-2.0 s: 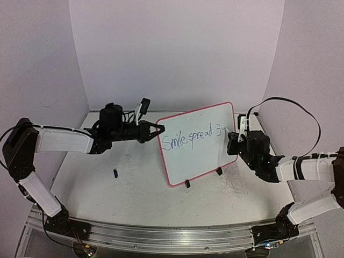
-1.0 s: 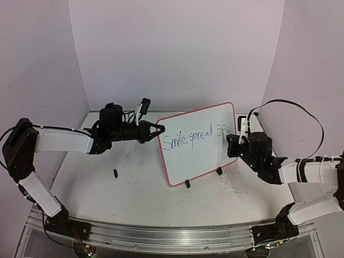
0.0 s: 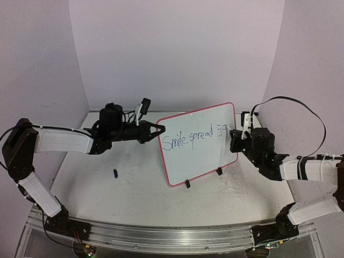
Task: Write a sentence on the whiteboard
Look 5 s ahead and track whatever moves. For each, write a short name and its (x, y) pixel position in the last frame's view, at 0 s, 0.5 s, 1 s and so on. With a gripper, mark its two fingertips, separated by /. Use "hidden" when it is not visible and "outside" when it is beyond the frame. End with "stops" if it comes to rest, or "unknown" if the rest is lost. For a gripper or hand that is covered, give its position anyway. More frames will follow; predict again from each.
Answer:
white marker pen: (234, 133) (234, 134) (235, 136) (235, 132) (235, 136) (235, 138) (234, 140) (239, 140) (238, 138) (246, 134) (247, 135)
left gripper: (165, 130)/(164, 127) (165, 130)/(164, 127) (165, 130)/(164, 127) (165, 130)/(164, 127) (164, 130)/(164, 127) (165, 130)/(164, 127) (165, 130)/(164, 127) (165, 131)/(164, 127) (165, 131)/(164, 127) (164, 133)/(164, 129) (153, 138)/(152, 134)
right gripper: (230, 132)/(232, 130) (230, 134)/(232, 131) (232, 135)/(234, 133) (231, 131)/(233, 128) (232, 135)/(234, 133) (231, 137)/(233, 135) (231, 139)/(233, 136) (235, 139)/(237, 137) (234, 138)/(236, 135) (242, 133)/(244, 131) (243, 135)/(245, 132)

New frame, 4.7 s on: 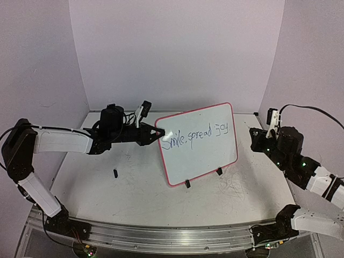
white marker pen: (254, 131) (240, 139) (228, 145) (222, 148) (217, 151) (210, 155) (198, 157) (141, 147) (131, 138) (125, 133) (124, 130)
dark marker cap: (116, 174) (116, 174) (116, 174) (116, 174) (116, 174) (116, 167) (116, 152) (117, 126) (114, 121) (113, 118) (114, 117)
left gripper: (164, 134)/(164, 131) (142, 141)/(141, 137) (124, 148)/(123, 145) (122, 158)/(118, 156) (119, 169)/(114, 168) (118, 168)/(114, 167) (116, 153)/(117, 150) (117, 127)/(116, 123) (114, 122)/(114, 117) (113, 119)/(112, 114) (114, 119)/(113, 114)
right gripper: (250, 131)/(252, 128) (237, 139)/(239, 136) (226, 146)/(228, 143) (221, 149)/(223, 146) (216, 153)/(218, 149) (209, 156)/(211, 152) (197, 158)/(199, 154) (140, 149)/(142, 145) (129, 139)/(132, 136) (123, 134)/(126, 130) (121, 131)/(125, 128)

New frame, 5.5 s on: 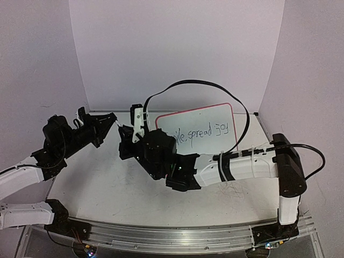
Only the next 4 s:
white marker pen: (122, 129) (113, 120) (106, 115) (119, 126) (124, 153) (122, 178) (116, 184) (111, 183) (111, 183)
dark marker cap: (114, 117) (104, 109) (98, 103) (111, 114) (117, 139) (120, 162) (119, 170) (115, 171) (115, 171)
left gripper: (114, 119)/(113, 114) (105, 110)/(102, 106) (99, 105)/(96, 101) (112, 115)/(110, 111) (117, 140)/(117, 136) (120, 164)/(121, 160) (123, 138)/(126, 132) (113, 93)/(118, 80) (91, 68)/(99, 48)
right gripper: (119, 129)/(123, 126) (109, 119)/(112, 116) (102, 112)/(105, 109) (118, 130)/(122, 127) (166, 150)/(161, 135) (210, 152)/(200, 128) (235, 123)/(230, 101) (258, 93)/(255, 74) (277, 85)/(274, 65)

